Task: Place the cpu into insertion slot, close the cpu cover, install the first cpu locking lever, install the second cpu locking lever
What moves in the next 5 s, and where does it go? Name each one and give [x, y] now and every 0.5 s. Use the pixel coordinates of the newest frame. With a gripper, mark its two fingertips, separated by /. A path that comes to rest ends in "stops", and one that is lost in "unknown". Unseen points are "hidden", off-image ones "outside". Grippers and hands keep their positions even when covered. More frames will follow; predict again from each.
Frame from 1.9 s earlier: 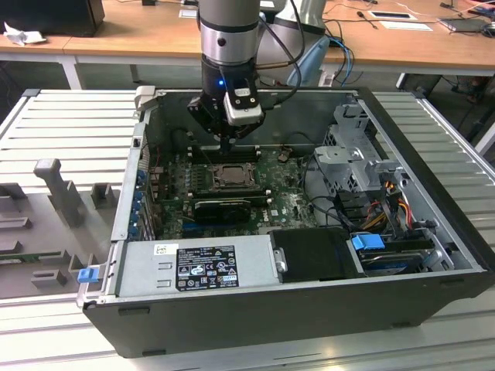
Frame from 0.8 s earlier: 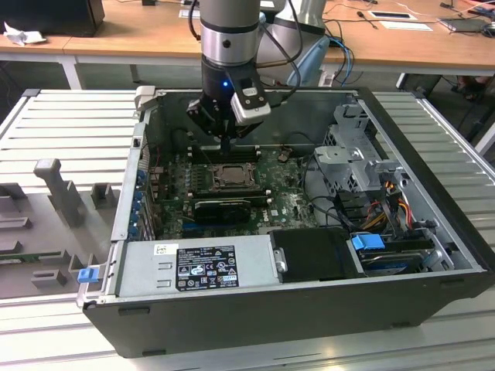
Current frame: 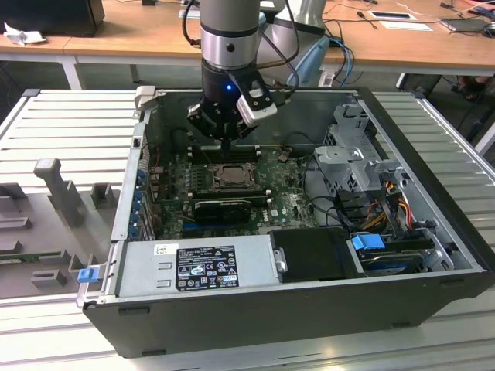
gripper: [226, 155]/[225, 155] [226, 155]/[225, 155] [222, 155]/[221, 155] [218, 155]/[218, 155] [214, 156]/[214, 156] [211, 158]/[211, 158] [204, 158]/[203, 158] [202, 159]/[202, 159] [199, 157]/[198, 157] [195, 156]/[195, 156] [194, 154]/[193, 154]

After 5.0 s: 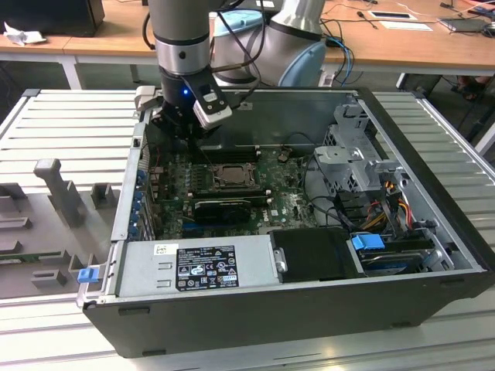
metal cpu locking lever: [206, 155] [206, 155] [208, 155] [210, 155] [210, 155] [210, 155] [211, 155] [219, 156] [229, 158] stops
gripper: [194, 154]/[193, 154] [193, 151]/[192, 151] [191, 149]/[191, 149] [192, 149]/[192, 149] [197, 149]/[197, 149] [200, 149]/[199, 149] [202, 149]/[201, 149] [208, 149]/[207, 149] [214, 149]/[214, 149] [217, 149]/[217, 149] [220, 149]/[220, 149]

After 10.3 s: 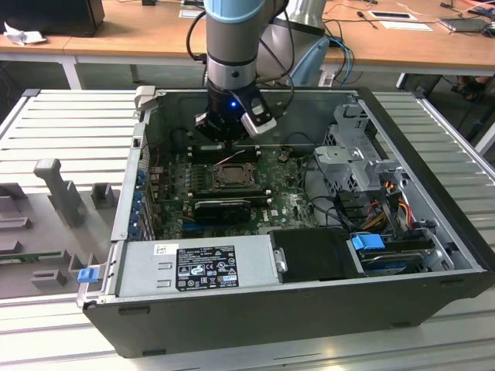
gripper: [228, 153]/[228, 153] [229, 154]/[228, 154] [230, 154]/[230, 154] [233, 154]/[232, 154] [234, 155]/[234, 155] [235, 155]/[235, 155] [236, 156]/[236, 156] [236, 157]/[236, 157] stops

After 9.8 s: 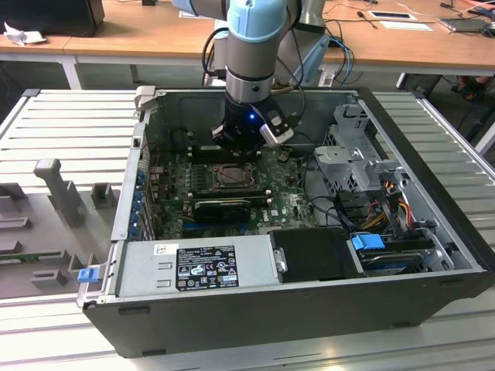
gripper: [241, 163]/[241, 163] [241, 158]/[241, 158] [241, 159]/[241, 159] [242, 160]/[241, 160] [242, 161]/[241, 161] [242, 161]/[242, 161] [242, 163]/[242, 163] [242, 163]/[242, 164] [243, 152]/[243, 152] [243, 154]/[243, 154] [244, 157]/[244, 157]

